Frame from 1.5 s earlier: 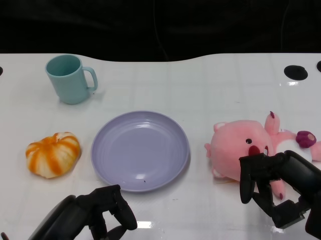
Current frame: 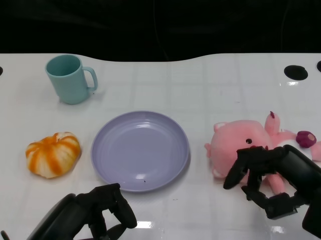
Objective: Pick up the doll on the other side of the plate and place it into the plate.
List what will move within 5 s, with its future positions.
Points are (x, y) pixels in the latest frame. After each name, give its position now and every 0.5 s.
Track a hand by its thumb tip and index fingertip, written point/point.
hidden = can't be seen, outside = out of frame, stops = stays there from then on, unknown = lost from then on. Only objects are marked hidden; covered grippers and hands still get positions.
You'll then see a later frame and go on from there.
pink plush doll: (262, 151) (262, 151) (262, 151) (262, 151) (260, 148) (255, 148) (250, 150) (248, 147) (222, 138) (176, 137) (151, 140)
hand on the left: (124, 226)/(134, 226) (125, 226)/(135, 226) (127, 226)/(137, 226) (128, 226)/(138, 226) (131, 227)/(141, 228) (132, 229)/(142, 229) (134, 230)/(144, 230) (135, 231)/(146, 232) (139, 235)/(150, 235) (143, 238)/(154, 239) (145, 239)/(156, 239)
hand on the right: (243, 188)/(226, 187) (248, 184)/(229, 165) (252, 180)/(233, 142) (257, 176)/(236, 119) (250, 161)/(236, 116) (242, 157)/(230, 116) (239, 160)/(225, 121) (239, 161)/(226, 119) (214, 153)/(200, 109) (171, 150)/(152, 108) (144, 152)/(122, 108)

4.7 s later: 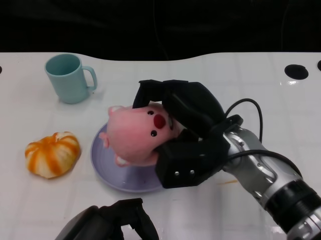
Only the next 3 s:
pink plush doll: (158, 136) (149, 142) (146, 147) stops
hand on the left: (145, 239)/(156, 239) (144, 239)/(155, 239) (143, 239)/(154, 239) (143, 238)/(154, 238) (143, 236)/(154, 237) (143, 234)/(154, 235) (138, 233)/(148, 234)
hand on the right: (154, 149)/(133, 107) (139, 153)/(117, 107) (127, 154)/(104, 103) (166, 165)/(141, 122) (204, 176)/(178, 141) (242, 187)/(215, 160) (257, 194)/(240, 192)

